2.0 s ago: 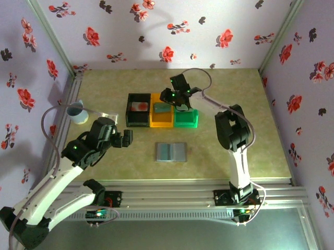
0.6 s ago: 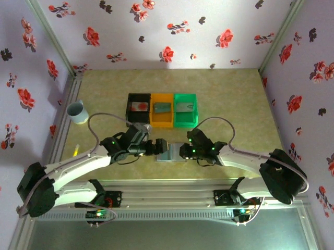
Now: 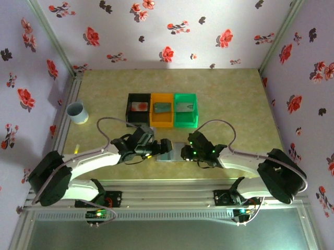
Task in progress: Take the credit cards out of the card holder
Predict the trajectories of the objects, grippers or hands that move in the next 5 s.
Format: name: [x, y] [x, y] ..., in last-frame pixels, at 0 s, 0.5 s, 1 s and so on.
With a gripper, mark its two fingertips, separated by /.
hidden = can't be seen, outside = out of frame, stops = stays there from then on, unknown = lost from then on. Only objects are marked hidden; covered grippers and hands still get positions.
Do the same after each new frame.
robot's left gripper: [156, 152]/[171, 147] [159, 154]/[174, 149] [160, 156]/[175, 151] [161, 157]/[177, 153] [160, 157]/[176, 154] stops

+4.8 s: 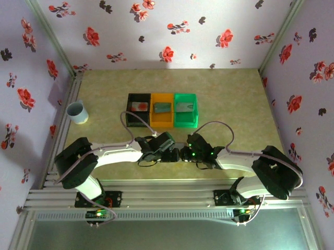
robot's left gripper: [158, 156]/[176, 156] [158, 156]/[176, 156] [159, 157]/[177, 157] [160, 156]/[178, 156] [160, 156]/[178, 156] [162, 156]/[178, 156] [162, 156]/[178, 156] [163, 155]/[180, 155] [163, 154]/[181, 154] [163, 151]/[181, 151] [157, 149]/[175, 148]
robot's right gripper: [182, 154]/[183, 154] [182, 154]/[183, 154] [181, 154]/[183, 154] [181, 153]/[182, 153] [181, 153]/[182, 153] [181, 153]/[182, 153] [181, 153]/[182, 153] [185, 154]/[188, 154] [185, 153]/[189, 154] stops

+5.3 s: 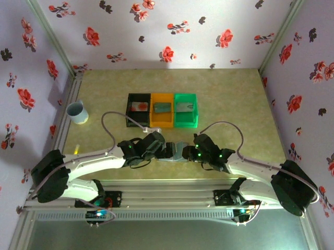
robot's left gripper: [155, 149]/[173, 148] [155, 150]/[172, 148] [155, 149]/[173, 148] [156, 150]/[174, 149] [167, 151]/[181, 148] [175, 152]/[187, 148] [177, 153]/[188, 149] [174, 154]/[186, 150] stops

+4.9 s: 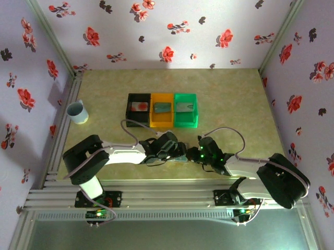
robot's left gripper: [175, 154]/[185, 150] [174, 154]/[184, 150] [175, 154]/[183, 151] [175, 153]/[180, 151] [174, 152]/[178, 151] [175, 152]/[177, 151] [176, 151]/[176, 151] [175, 150]/[175, 150] [175, 150]/[175, 150] [176, 149]/[176, 149] [177, 149]/[177, 149]

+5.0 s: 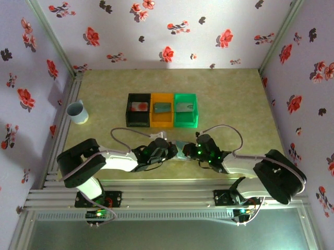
teal credit card: [181, 150] [180, 150] [179, 150] [177, 150] [173, 146] [159, 149] [160, 156] [162, 162] [162, 166] stops
robot's left gripper: [177, 149]/[177, 149] [177, 150]/[177, 150] [176, 150]/[176, 150] [174, 149]/[174, 149] [169, 145]/[169, 145] [155, 149]/[155, 149] [156, 160]/[156, 160] [159, 161]/[159, 161] stops
robot's right gripper: [184, 149]/[184, 149] [185, 150]/[185, 150] [186, 150]/[186, 150] [186, 150]/[186, 150] [186, 151]/[186, 151] [181, 143]/[187, 143] [173, 148]/[179, 146] [168, 159]/[172, 156] [167, 162]/[169, 159] [167, 163]/[169, 161] [169, 162]/[169, 162]

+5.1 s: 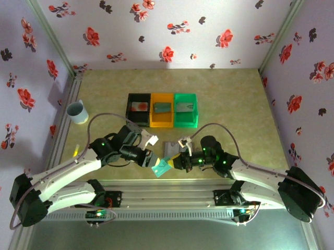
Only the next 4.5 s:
teal credit card: [162, 167] [163, 165] [167, 160] [175, 143] [183, 126] [188, 113] [188, 105] [166, 100] [163, 103] [160, 106]
robot's left gripper: [159, 162]/[159, 162] [155, 156]/[161, 159] [136, 129]/[151, 134] [114, 112]/[134, 113] [100, 114]/[122, 113] [97, 115]/[119, 112] stops
robot's right gripper: [169, 162]/[169, 162] [169, 162]/[169, 162] [174, 159]/[174, 159] [182, 140]/[182, 140] [189, 126]/[189, 126] [193, 114]/[193, 114] [192, 104]/[192, 104] [170, 98]/[170, 98] [165, 103]/[165, 103] [161, 104]/[161, 104]

